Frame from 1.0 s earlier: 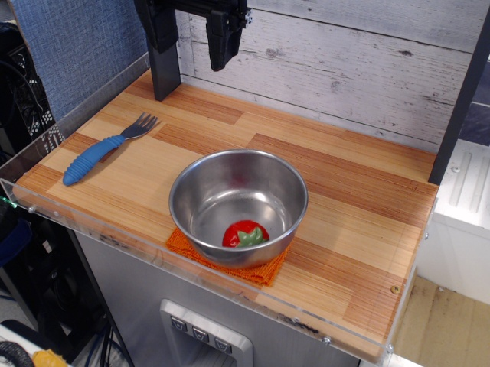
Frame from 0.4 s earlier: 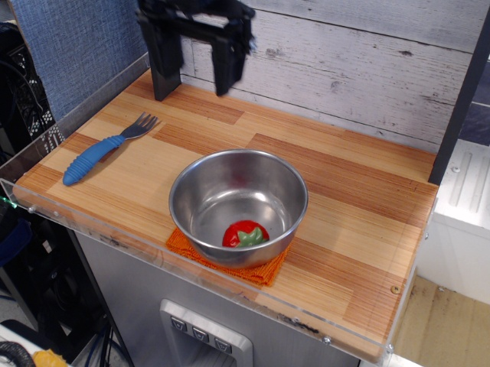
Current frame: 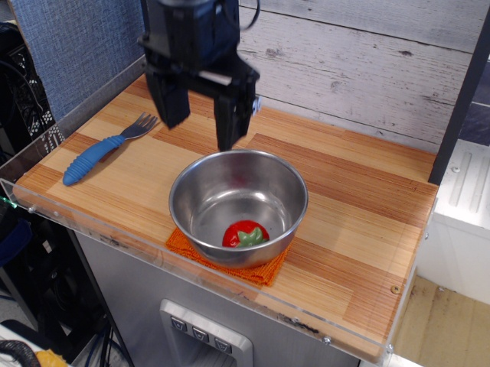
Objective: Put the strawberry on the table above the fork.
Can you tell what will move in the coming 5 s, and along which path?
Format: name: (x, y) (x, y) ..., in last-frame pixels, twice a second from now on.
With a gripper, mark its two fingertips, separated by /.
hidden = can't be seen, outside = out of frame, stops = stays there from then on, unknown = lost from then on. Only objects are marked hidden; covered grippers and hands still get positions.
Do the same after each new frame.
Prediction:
red toy strawberry: (246, 238) (255, 237) (259, 236) (259, 237) (259, 237) (255, 237) (235, 235) (215, 218) (196, 152) (190, 139) (185, 125)
black robot gripper: (175, 126)/(227, 149) (184, 189)/(232, 218) (180, 189)/(231, 217) (175, 165)/(228, 190) (205, 174)/(257, 202) (223, 208)/(273, 241) (211, 232)/(259, 256) (192, 218)/(238, 240) (173, 156)/(222, 175) (168, 143)/(214, 159) (163, 130)/(207, 143)

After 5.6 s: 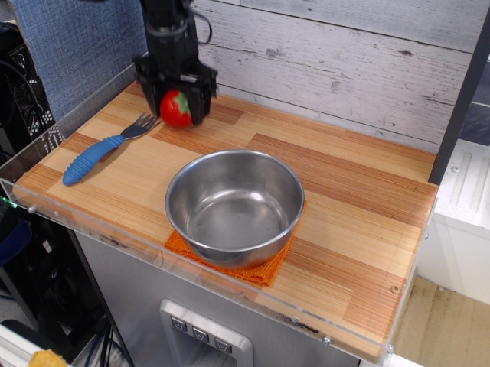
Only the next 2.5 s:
red toy strawberry: (178, 109) (180, 112) (183, 115) (184, 114) (178, 98) (184, 111)
black robot gripper: (157, 114)/(198, 123) (148, 96)/(192, 106) (140, 78)/(187, 89) (133, 64)/(183, 76) stops

